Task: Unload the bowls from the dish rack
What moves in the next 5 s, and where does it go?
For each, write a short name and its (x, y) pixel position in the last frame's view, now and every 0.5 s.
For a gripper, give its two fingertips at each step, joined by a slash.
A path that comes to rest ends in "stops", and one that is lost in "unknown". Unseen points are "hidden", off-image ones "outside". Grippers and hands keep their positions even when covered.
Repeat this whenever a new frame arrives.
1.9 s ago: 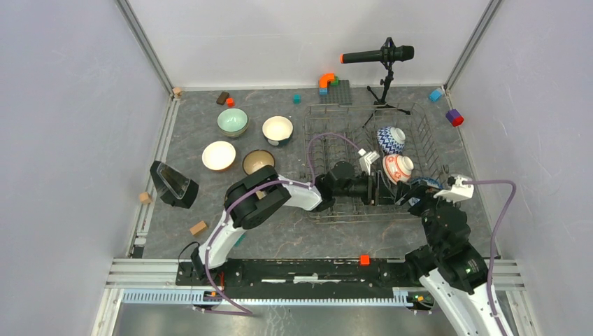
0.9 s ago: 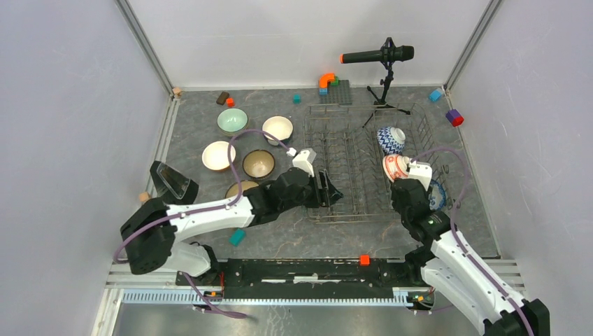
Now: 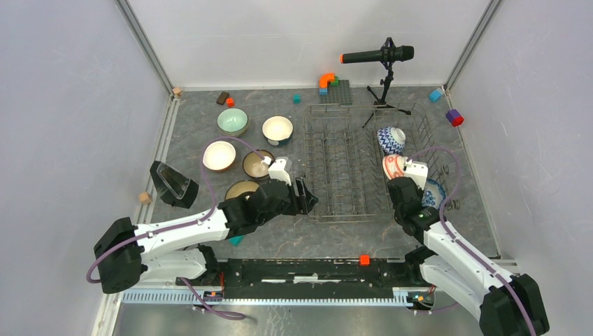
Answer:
blue floral bowl: (431, 195) (429, 196) hidden hidden (375, 151) (338, 158) (323, 185) (323, 198) (328, 206) (329, 237) (330, 244)
robot's left gripper: (300, 198)/(317, 199) (297, 198)/(314, 199) (293, 198)/(310, 199) (288, 192)/(307, 193) (268, 175)/(292, 176) (248, 166)/(275, 167) (237, 157)/(266, 159) (261, 157)/(288, 172) (295, 168)/(314, 191) (316, 162)/(330, 188) (307, 156)/(327, 178)
robot's right gripper: (406, 197)/(409, 197) (405, 196)/(405, 196) (406, 191)/(406, 191) (406, 183)/(406, 183) (384, 158)/(384, 158) (335, 166)/(335, 166) (317, 202)/(317, 202) (317, 228)/(317, 228) (322, 226)/(322, 226) (322, 227)/(322, 227) (330, 227)/(330, 227)

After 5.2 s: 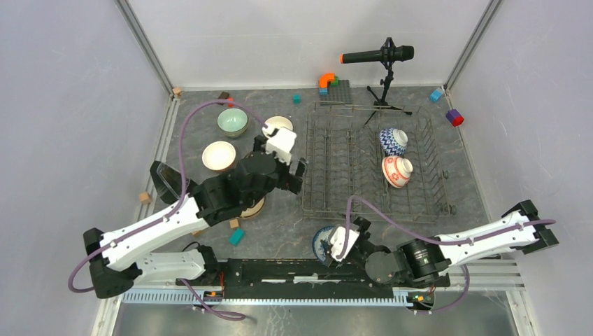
blue floral bowl: (330, 244) (332, 245) (332, 245) (332, 245) (328, 238) (319, 219) (310, 200) (311, 186) (308, 180) (305, 181) (303, 182)
robot's left gripper: (279, 154)/(306, 169) (251, 166)/(280, 171) (250, 172)/(278, 176) (254, 176)/(281, 180) (255, 176)/(282, 181) (254, 170)/(281, 175) (257, 162)/(284, 170) (274, 168)/(298, 177) (279, 169)/(296, 173) (282, 172)/(291, 174) (287, 174)/(287, 174)
robot's right gripper: (321, 239)/(337, 213) (330, 222)/(351, 213) (338, 233)/(353, 227) (341, 241)/(351, 237) (344, 240)/(346, 240) (334, 228)/(334, 228) (326, 187)/(326, 187) (326, 176)/(326, 176) (323, 173)/(323, 173) (322, 174)/(322, 174) (317, 175)/(322, 174)

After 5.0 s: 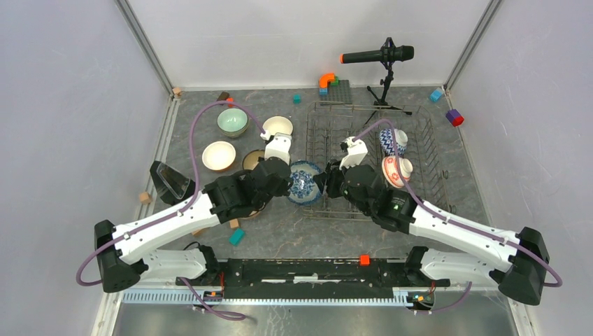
blue floral bowl: (303, 182) (283, 157) (239, 135) (223, 149) (209, 164) (209, 182) (209, 200) (208, 208) stops
robot's left gripper: (287, 174)/(287, 174) (265, 149)/(265, 149) (210, 132)/(210, 132) (196, 128)/(196, 128) (195, 182)/(195, 182) (198, 207)/(198, 207) (197, 214)/(197, 214) (199, 224)/(200, 221) (195, 226)/(203, 201) (197, 179)/(214, 158) (256, 147)/(282, 145)
robot's right gripper: (315, 175)/(324, 173) (320, 177)/(343, 167) (331, 204)/(352, 192) (334, 206)/(354, 192) (332, 208)/(351, 193) (331, 209)/(351, 194) (331, 209)/(350, 195) (332, 210)/(351, 196) (332, 212)/(352, 197) (339, 174)/(366, 163) (379, 148)/(407, 148)

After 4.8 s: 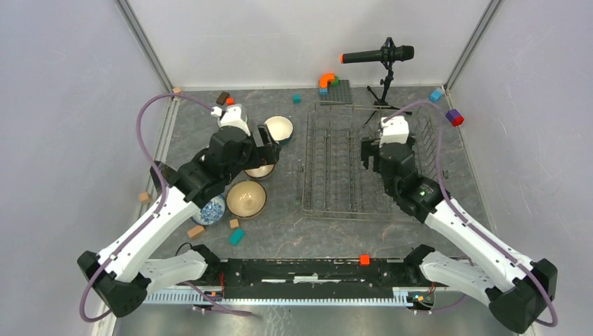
robot's left gripper: (252, 151)/(278, 146) (262, 158)/(286, 158) (267, 161)/(290, 161) (270, 163)/(293, 164) (271, 164)/(295, 165) (274, 166)/(296, 167) stops
robot's right gripper: (367, 149)/(396, 147) (380, 159)/(408, 158) (379, 166)/(406, 160) (396, 158)/(421, 162) (396, 162)/(413, 173) (399, 161)/(411, 170) (400, 161)/(411, 169) (402, 162)/(411, 168) (402, 164)/(411, 171) (406, 166)/(415, 174) (407, 168)/(417, 175)

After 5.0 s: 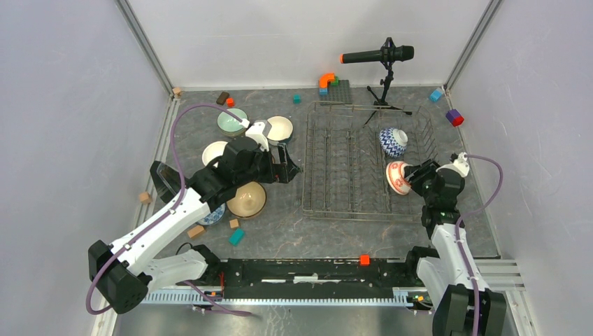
orange and white patterned bowl: (400, 177) (400, 172) (392, 164) (381, 152) (373, 151) (368, 158) (364, 163) stops
robot's left gripper: (276, 168)/(299, 169) (274, 167)/(298, 168) (272, 165)/(296, 166) (263, 159)/(287, 158) (268, 151)/(289, 149) (305, 138)/(321, 154) (338, 129)/(348, 154) (348, 134)/(355, 157) (355, 143)/(358, 153) (358, 147)/(359, 152) (359, 148)/(359, 150)
robot's right gripper: (407, 167)/(417, 175) (408, 162)/(418, 170) (402, 155)/(409, 162) (391, 147)/(392, 153) (385, 147)/(382, 151) (383, 151)/(377, 154) (379, 155)/(374, 158) stops

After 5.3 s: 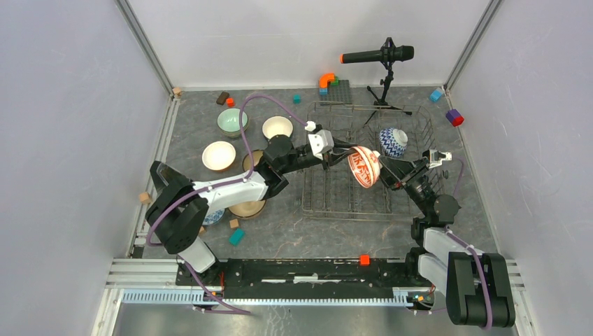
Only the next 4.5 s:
orange and white patterned bowl: (364, 166) (367, 175) (358, 178) (335, 172) (303, 171) (282, 179) (277, 188) stops
robot's left gripper: (359, 148)/(360, 150) (362, 158)/(362, 158) (350, 161)/(350, 161) (329, 157)/(330, 158) (281, 153)/(281, 154) (263, 178)/(263, 178) (259, 185)/(259, 185) (260, 190)/(260, 190) stops
robot's right gripper: (378, 157)/(372, 161) (381, 157)/(370, 162) (379, 153)/(371, 157) (374, 147)/(371, 152) (366, 111)/(387, 113) (327, 140)/(360, 129) (313, 145)/(344, 133) (295, 173)/(310, 163) (293, 186)/(302, 179) (294, 186)/(296, 184)

